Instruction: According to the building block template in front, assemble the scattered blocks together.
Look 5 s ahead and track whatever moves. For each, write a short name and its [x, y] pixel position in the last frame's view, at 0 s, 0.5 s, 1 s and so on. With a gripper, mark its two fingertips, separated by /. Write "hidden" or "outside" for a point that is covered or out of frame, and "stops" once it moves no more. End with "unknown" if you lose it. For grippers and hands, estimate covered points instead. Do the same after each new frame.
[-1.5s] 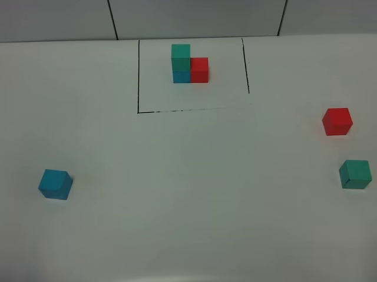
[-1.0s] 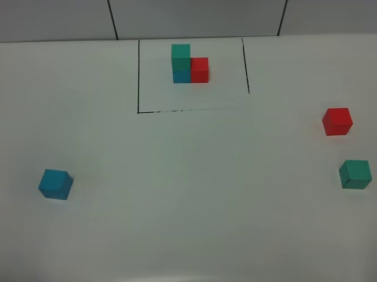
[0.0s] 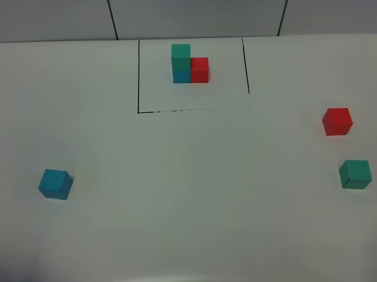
blue cube: [55, 184] [55, 184] [55, 184] [55, 184] [55, 184] [55, 184] [54, 180] hidden [185, 126] [198, 127] [203, 127]
left gripper: outside outside [56, 184]/[6, 181] [60, 188]/[11, 185] [71, 191]/[25, 189] [69, 194]/[37, 192] [85, 180]/[63, 178] [128, 157]/[114, 154] [172, 147]/[165, 134] [197, 144]/[195, 126] [200, 144]/[200, 125]

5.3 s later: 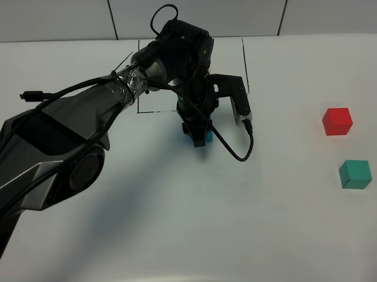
left gripper: [200, 145]/[200, 126] [197, 145]/[199, 126] [196, 146]/[199, 124] [201, 141]/[198, 120] [199, 112]/[188, 100] [179, 74]/[169, 65] [129, 56]/[93, 37] [42, 57]/[4, 44] outside outside outside

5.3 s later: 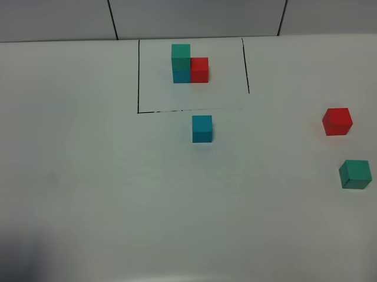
right gripper: outside outside outside outside outside outside outside [338, 128]/[373, 127] [317, 117]/[366, 113] [319, 128]/[362, 124] [325, 132]/[346, 127]

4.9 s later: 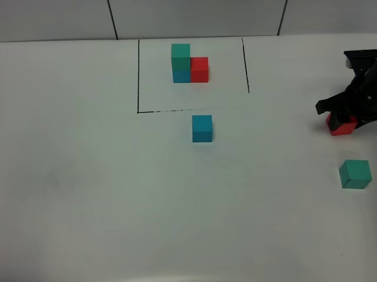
red cube: [342, 122] [290, 141] [247, 126] [233, 129] [230, 127] [227, 130] [226, 128] [225, 128] [223, 128] stops
right gripper: [332, 129]/[356, 126] [289, 150]/[294, 134] [252, 137]/[251, 120] [238, 139]/[237, 122] [234, 136]/[233, 120] [231, 140]/[231, 123] [230, 139]/[229, 122] [228, 138]/[228, 121] stops

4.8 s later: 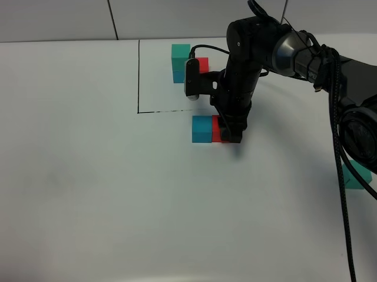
green cube: [355, 175] [355, 175] [355, 175] [355, 175] [355, 175] [355, 175] [355, 175] [355, 175] [357, 173] [292, 144] [225, 115]
right gripper: [226, 139]/[226, 122] [226, 140]/[225, 121] [233, 135]/[229, 118] [266, 138]/[268, 120] [308, 151]/[333, 139] [332, 164]/[376, 162] [331, 177]/[376, 176] [334, 184]/[376, 184] [345, 183]/[373, 180] [289, 156]/[301, 145] [230, 130]/[228, 110]

